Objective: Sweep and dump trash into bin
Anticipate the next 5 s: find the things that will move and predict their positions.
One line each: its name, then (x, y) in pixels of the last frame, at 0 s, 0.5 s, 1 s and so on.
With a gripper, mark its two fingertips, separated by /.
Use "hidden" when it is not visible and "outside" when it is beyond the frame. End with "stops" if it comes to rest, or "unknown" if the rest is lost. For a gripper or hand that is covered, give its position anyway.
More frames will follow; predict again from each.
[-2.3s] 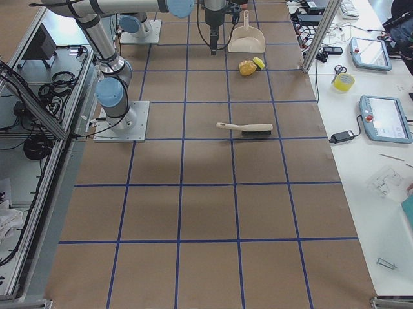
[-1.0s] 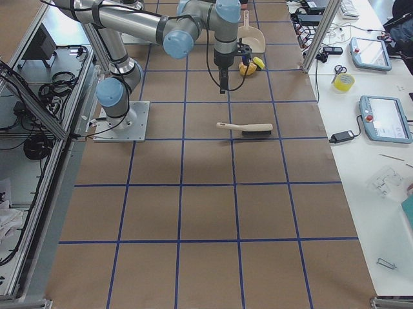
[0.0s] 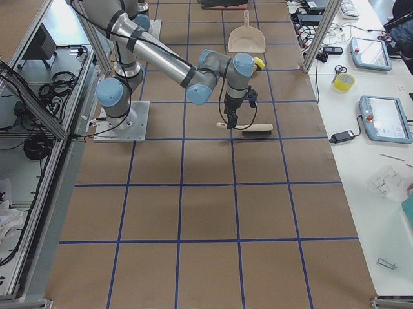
beige hand brush with black bristles: (248, 129) (248, 129) (248, 129) (249, 128) (249, 126) (249, 124) (249, 118) (247, 98) (245, 85) (244, 79) (243, 73)
robot's left gripper: outside (243, 0)/(229, 1) (251, 5)/(238, 6) (254, 12)/(241, 13) (253, 17)/(241, 17) (252, 20)/(240, 20) (251, 21)/(241, 21) stops
robot's right gripper: (226, 114)/(229, 129) (225, 119)/(228, 133) (225, 121)/(226, 134) (224, 123)/(224, 134) (222, 126)/(222, 133) (220, 126)/(220, 131) (224, 116)/(224, 120) (224, 93)/(224, 97) (219, 79)/(219, 83) (220, 72)/(220, 75) (220, 68)/(220, 71)

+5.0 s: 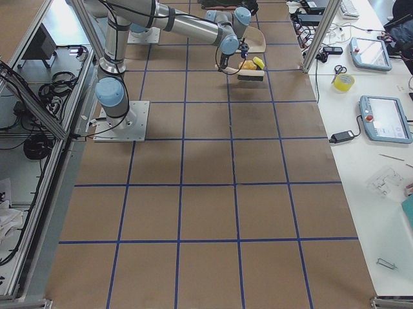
beige hand brush with black bristles: (243, 73) (246, 72) (249, 66) (248, 55) (245, 43) (243, 40) (242, 44) (241, 47) (244, 62) (250, 88) (254, 108)
beige dustpan: (247, 37) (247, 37) (246, 37) (246, 37) (245, 37) (245, 37) (245, 35) (245, 34) (242, 25) (236, 11) (232, 1)
orange bread-like lump: (247, 68) (247, 67) (248, 61) (246, 52) (241, 43) (239, 39) (239, 38) (239, 37) (236, 27) (230, 11) (226, 0)
yellow sponge: (259, 63) (259, 63) (260, 59) (260, 53) (258, 47) (256, 44) (255, 43) (253, 42) (249, 32) (244, 14) (241, 3)
robot's left gripper: (248, 22)/(243, 22) (248, 22)/(243, 22) (248, 21)/(243, 21) (248, 21)/(243, 21) (248, 21)/(243, 21) (248, 21)/(244, 21) (248, 21)/(244, 20) (248, 19)/(244, 19) (249, 11)/(245, 11) outside outside
robot's right gripper: (220, 68)/(220, 71) (224, 68)/(224, 71) (226, 62)/(226, 65) (226, 51)/(225, 54) (222, 39)/(221, 42) (219, 32)/(219, 35) (214, 30)/(213, 33) (213, 34)/(212, 37) (222, 52)/(222, 55) (226, 78)/(225, 82) (227, 108)/(227, 112)

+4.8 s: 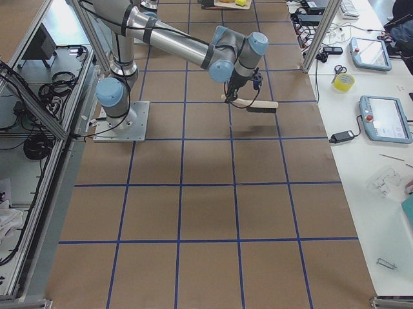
beige hand brush with black bristles: (254, 105) (253, 115) (253, 125) (253, 128) stops
robot's right gripper: (227, 98)/(227, 102) (227, 117)/(227, 121) (226, 123)/(226, 127) (226, 125)/(226, 129) (228, 124)/(229, 132) (227, 114)/(228, 128) (221, 90)/(220, 103) (219, 65)/(218, 78) (219, 57)/(220, 69) (223, 56)/(224, 67) (225, 55)/(225, 67)

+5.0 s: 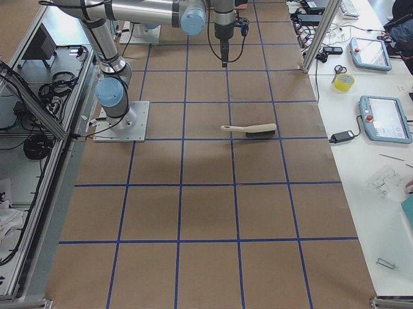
beige dustpan: hidden hidden hidden hidden (256, 13) (252, 22) (246, 33) (245, 35) stops
robot's left gripper: outside outside outside outside outside (252, 13)/(247, 12) (250, 17)/(245, 17) stops
robot's right gripper: (225, 55)/(225, 67) (225, 55)/(225, 67) (224, 54)/(225, 65) (225, 54)/(225, 65) (225, 53)/(225, 65) (225, 53)/(225, 65) (223, 48)/(224, 61) (222, 46)/(222, 60) (220, 50)/(220, 63) stops

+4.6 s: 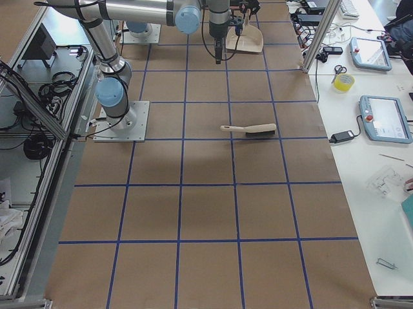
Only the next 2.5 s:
robot's left gripper: (249, 20)/(244, 19) (250, 20)/(243, 19) (255, 14)/(242, 14) (255, 6)/(241, 7) outside outside

